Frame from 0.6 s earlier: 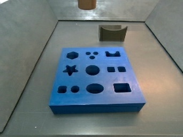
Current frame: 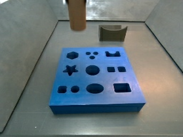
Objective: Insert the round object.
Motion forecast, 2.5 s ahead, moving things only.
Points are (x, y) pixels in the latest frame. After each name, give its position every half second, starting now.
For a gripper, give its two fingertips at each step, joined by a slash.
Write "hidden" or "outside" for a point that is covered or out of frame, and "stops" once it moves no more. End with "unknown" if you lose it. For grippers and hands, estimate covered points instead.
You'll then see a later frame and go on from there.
brown cylinder: (77, 12) (84, 32) (90, 47) (93, 56) (92, 59) (94, 65)
robot gripper: (65, 4)/(87, 4) (73, 33)/(95, 33) (81, 48)/(100, 48) (84, 57)/(102, 58) (83, 62)/(101, 63) (86, 70)/(102, 71)

